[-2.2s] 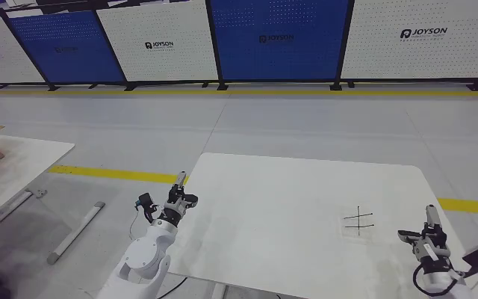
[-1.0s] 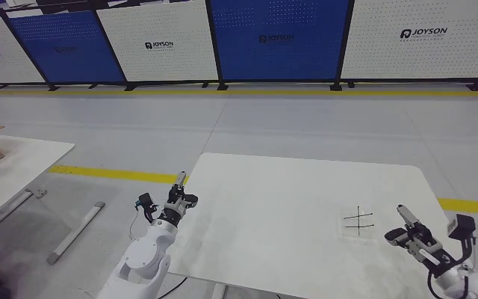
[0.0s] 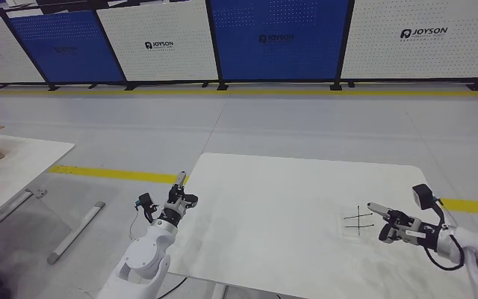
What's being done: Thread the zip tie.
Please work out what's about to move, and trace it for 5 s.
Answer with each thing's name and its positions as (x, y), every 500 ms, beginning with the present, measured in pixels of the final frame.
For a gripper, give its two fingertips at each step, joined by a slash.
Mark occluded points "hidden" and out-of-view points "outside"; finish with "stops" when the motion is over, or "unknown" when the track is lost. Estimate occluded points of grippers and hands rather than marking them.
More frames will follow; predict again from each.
right gripper: (368, 205)/(380, 238) (371, 207)/(385, 238) (369, 208)/(386, 237) (367, 211)/(388, 238) (371, 216)/(395, 241) (366, 216)/(390, 241) (363, 214)/(389, 239) (360, 213)/(388, 237) stops

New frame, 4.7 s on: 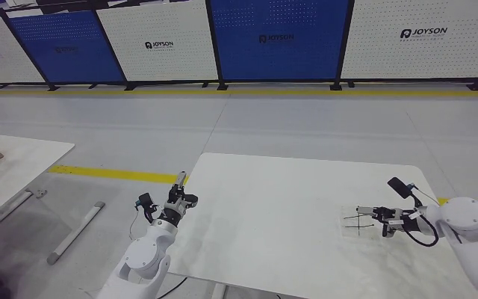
black zip tie: (359, 226) (359, 226) (359, 226) (359, 226) (359, 226) (359, 226) (359, 225) (361, 224) (363, 225) (356, 223) (348, 220)
right gripper: (356, 209)/(384, 236) (360, 213)/(387, 238) (362, 217)/(380, 236) (364, 219)/(376, 233) (367, 222)/(376, 232) (369, 222)/(375, 230) (371, 223)/(374, 227) (376, 222)/(379, 226) (378, 222)/(381, 227) (371, 221)/(374, 225) (363, 219)/(365, 222)

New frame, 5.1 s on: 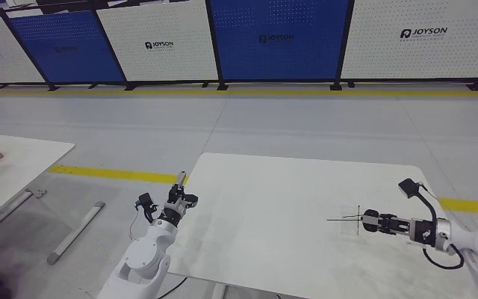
black zip tie: (346, 220) (330, 202) (319, 199) (317, 186) (316, 187) (315, 187) (314, 188) (303, 193) (295, 200) (289, 197) (287, 196)
left gripper: (184, 172)/(196, 199) (184, 172)/(196, 199) (184, 172)/(196, 199) (184, 172)/(196, 199) (184, 172)/(196, 199) (184, 172)/(196, 199) (184, 172)/(196, 199) (184, 172)/(196, 199) (184, 172)/(196, 199) (197, 169)/(211, 199) (209, 168)/(223, 201)
right gripper: (361, 218)/(364, 221) (347, 202)/(350, 205) (335, 200)/(337, 203) (333, 188)/(335, 191) (332, 187)/(334, 190) (330, 187)/(332, 190) (329, 186)/(330, 189) (316, 190)/(317, 193) (308, 197)/(309, 200) (301, 194)/(302, 197) (298, 194)/(299, 197)

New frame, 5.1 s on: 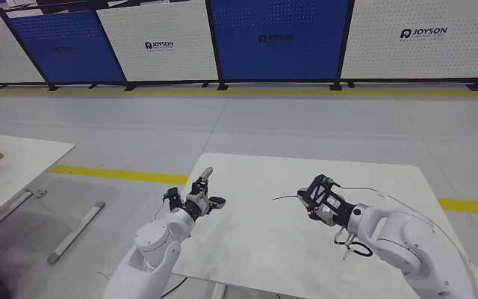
black zip tie: (287, 197) (282, 197) (278, 197) (277, 199) (276, 200) (276, 201) (276, 201) (275, 203) (271, 203) stops
left gripper: (211, 168)/(225, 201) (230, 177)/(243, 212) (243, 181)/(256, 219) (250, 181)/(264, 219) (257, 183)/(269, 217) (265, 191)/(272, 213) (273, 200)/(275, 209) (274, 203)/(275, 206) stops
right gripper: (297, 194)/(299, 197) (289, 194)/(291, 197) (283, 195)/(285, 198) (280, 198)/(282, 201) (278, 200)/(280, 203) (278, 200)/(280, 203) (278, 200)/(279, 203) (278, 200)/(279, 203) (291, 186)/(279, 212) (305, 182)/(282, 219) (307, 194)/(293, 219)

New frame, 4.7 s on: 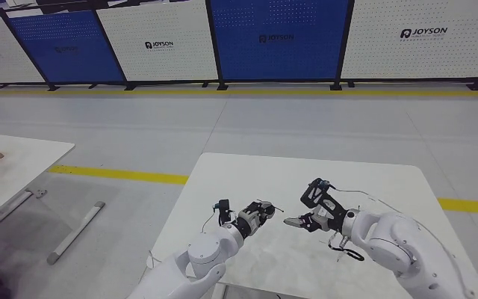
black zip tie: (270, 205) (270, 204) (270, 204) (273, 206) (278, 208) (280, 208) (280, 207) (281, 208) (282, 209) (283, 210) (284, 213)
left gripper: (271, 205)/(273, 208) (270, 204)/(272, 207) (270, 203)/(272, 206) (273, 205)/(275, 209) (278, 207)/(280, 211) (281, 207)/(283, 211) (281, 206)/(283, 209) (282, 206)/(284, 210) (283, 207)/(285, 211) (285, 200)/(285, 223) (286, 198)/(284, 227)
right gripper: (309, 185)/(284, 221) (305, 200)/(298, 218) (302, 212)/(310, 215) (303, 212)/(305, 222) (298, 213)/(298, 228) (297, 212)/(296, 227) (296, 211)/(295, 224) (293, 213)/(294, 221) (294, 215)/(295, 218) (293, 216)/(294, 219) (294, 218)/(296, 221)

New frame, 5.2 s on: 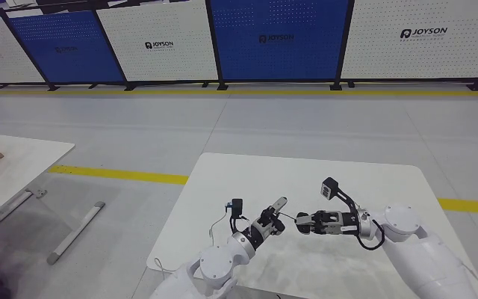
black zip tie: (285, 215) (285, 214) (284, 212) (285, 213) (285, 213) (283, 212) (276, 209) (272, 203) (277, 205) (270, 198) (261, 191)
left gripper: (285, 198)/(283, 227) (285, 203)/(285, 218) (285, 211)/(287, 215) (285, 208)/(287, 218) (285, 212)/(288, 216) (283, 211)/(285, 215) (276, 207)/(279, 212) (273, 202)/(275, 207) (277, 203)/(280, 208) (269, 196)/(272, 201) (259, 189)/(261, 194)
right gripper: (295, 220)/(297, 223) (295, 220)/(297, 223) (295, 220)/(297, 223) (295, 220)/(297, 223) (295, 220)/(297, 223) (296, 215)/(297, 224) (307, 209)/(304, 227) stops

